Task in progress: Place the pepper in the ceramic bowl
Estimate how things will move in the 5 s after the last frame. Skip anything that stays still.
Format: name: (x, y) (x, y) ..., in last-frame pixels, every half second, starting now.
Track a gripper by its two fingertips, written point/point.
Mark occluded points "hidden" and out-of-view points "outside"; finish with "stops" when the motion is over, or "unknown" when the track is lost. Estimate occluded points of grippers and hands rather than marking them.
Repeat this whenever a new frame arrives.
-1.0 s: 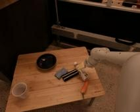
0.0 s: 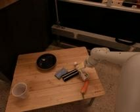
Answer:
robot's right gripper: (77, 68)/(89, 66) (77, 68)/(89, 66) (79, 68)/(91, 67) (80, 68)/(91, 67) (76, 66)/(89, 64) (78, 65)/(91, 63) (85, 68)/(100, 67) (83, 77)/(97, 76) (82, 83)/(96, 82) (78, 86)/(91, 85) (76, 87)/(89, 85)

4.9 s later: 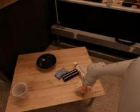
orange pepper: (85, 88) (85, 88) (84, 88) (84, 88) (87, 83) (80, 74) (70, 67) (59, 63) (49, 59) (49, 59) (48, 61)
white tube: (82, 72) (82, 72) (81, 70) (80, 70) (81, 69) (81, 69) (81, 69) (81, 69) hidden hidden hidden
robot's right gripper: (76, 87)/(89, 85) (77, 87)/(89, 85) (80, 87)/(84, 86) (82, 86)/(83, 86) (87, 81)/(88, 81) (83, 73)/(84, 72) (70, 66)/(71, 66) (59, 62)/(60, 61) (47, 60)/(50, 58) (44, 62)/(53, 57) (44, 62)/(53, 57)

